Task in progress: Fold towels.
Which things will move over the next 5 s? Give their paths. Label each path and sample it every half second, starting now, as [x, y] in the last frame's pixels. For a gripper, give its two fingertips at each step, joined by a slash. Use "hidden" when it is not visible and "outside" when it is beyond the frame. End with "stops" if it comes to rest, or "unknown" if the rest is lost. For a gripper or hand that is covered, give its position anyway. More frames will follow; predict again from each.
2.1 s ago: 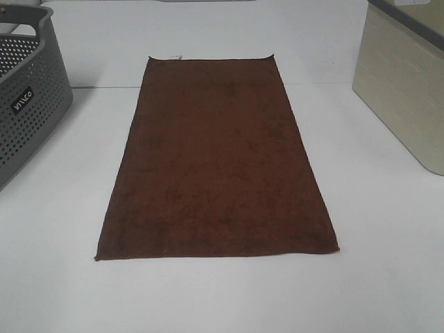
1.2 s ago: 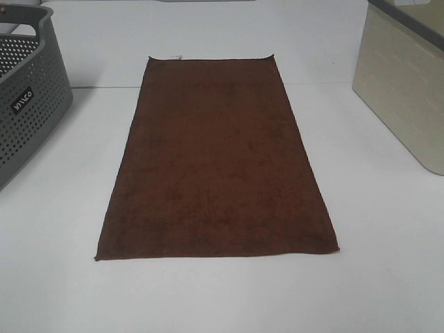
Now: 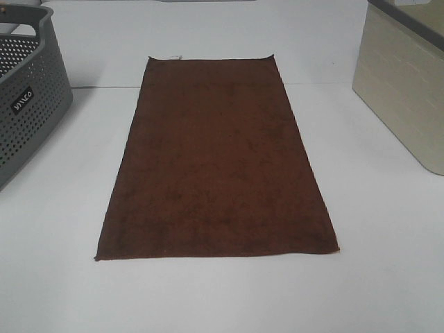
left gripper: outside outside outside outside outside outside [17, 201]/[0, 221] [67, 200]/[18, 218] [123, 202]/[82, 217] [142, 209]/[111, 221] [134, 226]/[131, 229]
right gripper: outside outside outside outside outside outside [404, 203]/[443, 219] [361, 206]/[411, 220] [327, 209]/[368, 223] [301, 215]/[329, 225] [301, 227]/[305, 230]

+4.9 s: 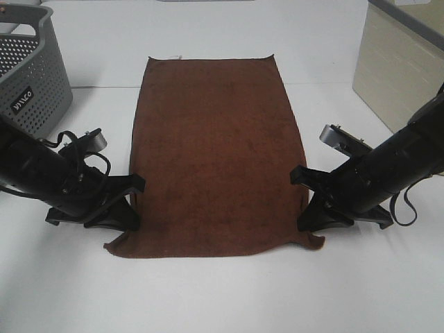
brown towel: [216, 164] [213, 179] [211, 190] [212, 168] [214, 138] [214, 120] [214, 119] [214, 123] [213, 126] stops
left gripper: [138, 223]/[135, 226] [112, 246]/[108, 250] [99, 255]/[95, 259] [114, 187]/[111, 191] [139, 95]/[136, 98] [153, 69]/[149, 72] [158, 75]/[145, 81] [162, 87]/[136, 95] [165, 100]/[128, 110] [151, 109]/[106, 122] [143, 128]/[96, 139]
right gripper: [299, 225]/[302, 227] [317, 245]/[321, 248] [330, 260]/[334, 263] [315, 188]/[318, 191] [293, 95]/[297, 97] [284, 75]/[288, 77] [279, 76]/[292, 81] [275, 80]/[299, 88] [270, 84]/[306, 95] [278, 118]/[316, 132] [271, 123]/[308, 139]

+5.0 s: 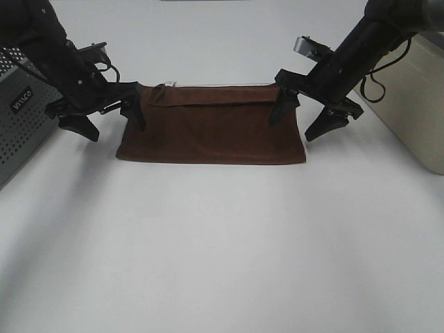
brown towel: [213, 126] [213, 126] [211, 128] [210, 139] [210, 159] [209, 169] [210, 165] [211, 161] [211, 159] [211, 159] [202, 159]
left gripper: [143, 128]/[96, 139] [149, 136]/[107, 149] [140, 146]/[120, 152] [128, 165]/[123, 167] [119, 183]/[114, 184] [115, 185]/[111, 186] [122, 163]/[108, 167] [131, 149]/[100, 156] [135, 146]/[95, 154] [138, 153]/[121, 159] [118, 150]/[113, 152]
right gripper: [271, 123]/[308, 139] [271, 140]/[307, 152] [279, 147]/[296, 153] [290, 163]/[294, 163] [300, 176]/[304, 176] [301, 171]/[305, 172] [290, 154]/[304, 156] [272, 147]/[305, 152] [268, 152]/[314, 154] [269, 153]/[316, 155] [273, 125]/[324, 127]

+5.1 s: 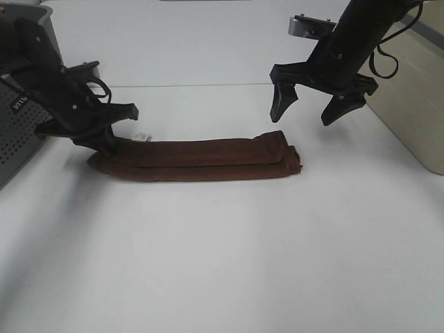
left gripper: [115, 149]/[111, 151] [165, 135]/[154, 137] [216, 121]/[197, 122] [246, 85]/[213, 96] [177, 53]/[140, 61] [161, 53]/[125, 60] [157, 53]/[121, 60] [151, 66]/[115, 71] outside outside outside
right gripper: [274, 121]/[325, 123] [282, 104]/[336, 108] [290, 88]/[347, 93] [283, 75]/[341, 85] [222, 57]/[266, 88] [180, 99]/[214, 133] [192, 128]/[225, 158] [223, 132]/[264, 151] [287, 147]/[330, 163] [361, 166]/[401, 180] [404, 177]/[443, 191]

